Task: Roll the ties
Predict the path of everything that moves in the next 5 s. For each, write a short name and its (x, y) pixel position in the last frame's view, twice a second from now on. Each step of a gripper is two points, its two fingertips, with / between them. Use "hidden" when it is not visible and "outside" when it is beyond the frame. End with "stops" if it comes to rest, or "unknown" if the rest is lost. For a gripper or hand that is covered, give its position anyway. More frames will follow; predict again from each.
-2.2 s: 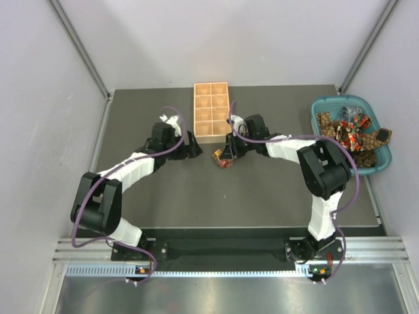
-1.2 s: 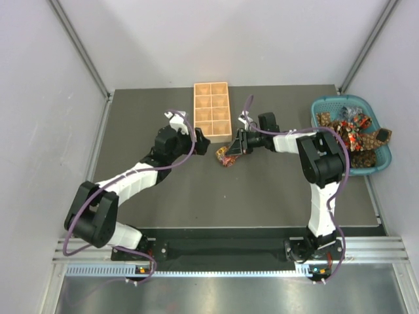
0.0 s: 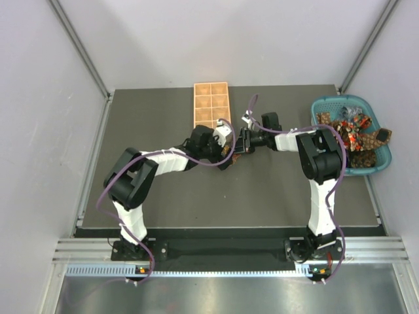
colorful patterned tie: (230, 156) (230, 156) (230, 158) (226, 163) (223, 164) stops
robot's left gripper: (219, 149)/(232, 162) (221, 153)/(228, 161) (222, 158)/(229, 165) (212, 172)/(219, 178) (207, 173)/(215, 177) (206, 172)/(213, 175) (200, 169)/(215, 175) (198, 166)/(216, 175) (203, 170)/(217, 179) (206, 171)/(215, 176) (207, 171)/(215, 176)
robot's right gripper: (228, 153)/(230, 153) (228, 153)/(229, 153) (227, 157)/(229, 157) (217, 169)/(218, 169) (214, 169)/(216, 169) (215, 167)/(218, 167) (214, 168)/(217, 168) (213, 169)/(215, 168) (213, 168)/(215, 168) (213, 167)/(217, 167) (228, 151)/(238, 152)

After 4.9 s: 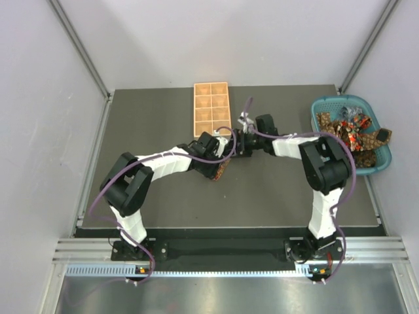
colorful patterned tie: (221, 162) (220, 162) (219, 162) (220, 161) (221, 161) (221, 160) (221, 160) (221, 160) (218, 161) (213, 164) (211, 166)
robot's left gripper: (207, 171)/(215, 176) (208, 171)/(215, 175) (208, 171)/(216, 176) (208, 171)/(215, 175) (208, 171)/(215, 175) (208, 171)/(215, 175) (206, 168)/(220, 176) (202, 137)/(221, 143) (170, 146)/(188, 141) (160, 152)/(177, 144) (163, 163)/(178, 154)
robot's right gripper: (221, 155)/(230, 156) (241, 171)/(253, 169) (217, 193)/(227, 183) (206, 189)/(210, 176) (207, 175)/(209, 163) (211, 171)/(212, 165) (211, 171)/(212, 166) (211, 171)/(212, 166) (210, 174)/(211, 170) (205, 178)/(207, 174) (204, 172)/(205, 169)

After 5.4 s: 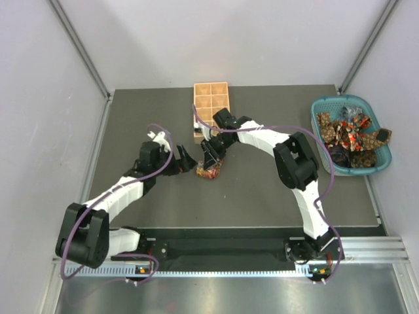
robot's left gripper: (181, 167)/(197, 163) (193, 166)/(212, 171) (198, 164)/(216, 172) (200, 169)/(217, 177) (203, 170)/(215, 176) (202, 170)/(213, 175) (201, 170)/(212, 175) (198, 171)/(212, 178) (195, 167)/(214, 175) (190, 168)/(209, 174) (191, 180)/(200, 182)
robot's right gripper: (205, 169)/(207, 167) (208, 168)/(209, 167) (208, 168)/(209, 167) (208, 168)/(210, 167) (208, 169)/(213, 166) (209, 167)/(218, 162) (209, 168)/(218, 164) (208, 171)/(213, 169) stops

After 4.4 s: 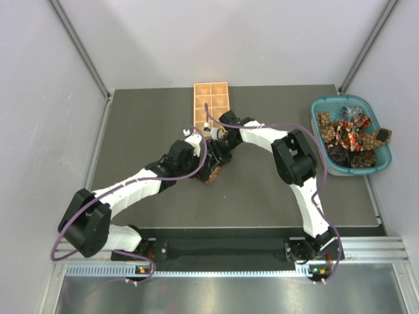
colorful patterned tie: (211, 171) (210, 171) (209, 173) (209, 173) (207, 171) (227, 136) (248, 113) (251, 118) (237, 121) (230, 125) (227, 126)
robot's left gripper: (191, 166)/(210, 172) (189, 181)/(199, 183) (195, 183)/(202, 184) (196, 183)/(201, 183) (190, 170)/(197, 171) (176, 160)/(197, 159) (174, 140)/(194, 135) (175, 140)/(195, 135) (173, 145)/(193, 141) (172, 147)/(192, 143) (174, 149)/(193, 145)
robot's right gripper: (207, 171)/(212, 171) (206, 172)/(211, 171) (202, 176)/(210, 174) (202, 177)/(209, 175) (202, 176)/(205, 175) (225, 133)/(227, 133) (250, 107)/(252, 107) (254, 114)/(256, 115) (234, 115)/(236, 115) (222, 124)/(224, 124) (223, 125)/(225, 125)

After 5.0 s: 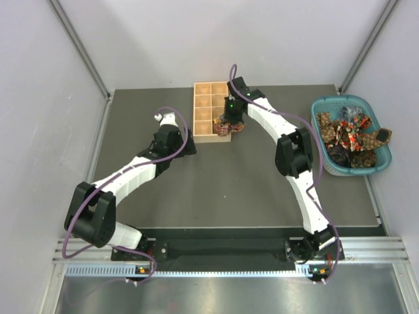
robot's left gripper: (174, 149)/(194, 145) (175, 149)/(195, 146) (176, 149)/(195, 146) (176, 149)/(195, 146) (176, 149)/(196, 147) (199, 147)/(212, 145) (212, 143)/(220, 142) (213, 138)/(221, 137) (211, 137)/(219, 136) stops
robot's right gripper: (223, 124)/(225, 125) (219, 124)/(225, 125) (219, 125)/(226, 127) (219, 128)/(223, 129) (220, 127)/(222, 127) (219, 124)/(221, 125) (218, 126)/(220, 126) (217, 125)/(221, 126) (215, 126)/(222, 128) stops

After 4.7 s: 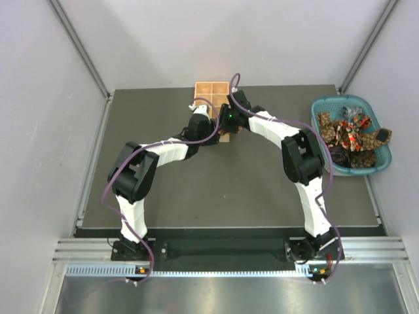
colorful patterned tie: (227, 128) (227, 128) (227, 128) (227, 128) (227, 128) (227, 128) (227, 128) (227, 127) (226, 130) (224, 133) (226, 139)
wooden compartment box: (211, 112) (211, 112) (211, 111) (211, 111) (211, 111) (211, 111) (211, 111) (211, 111) (212, 114) (213, 117) (214, 122)
robot's left gripper: (211, 137)/(218, 136) (211, 136)/(218, 135) (214, 135)/(218, 135) (215, 132)/(218, 132) (215, 130)/(218, 130) (213, 132)/(217, 131) (214, 131)/(216, 131) (217, 130)/(218, 130) (216, 131)/(218, 131) (211, 135)/(215, 134) (201, 136)/(208, 135)
robot's right gripper: (215, 129)/(222, 131) (215, 129)/(221, 131) (215, 129)/(221, 131) (214, 128)/(220, 130) (215, 125)/(219, 127) (216, 128)/(220, 129) (217, 127)/(220, 128) (219, 126)/(222, 127) (218, 127)/(221, 127) (218, 137)/(221, 137) (225, 146)/(228, 146)

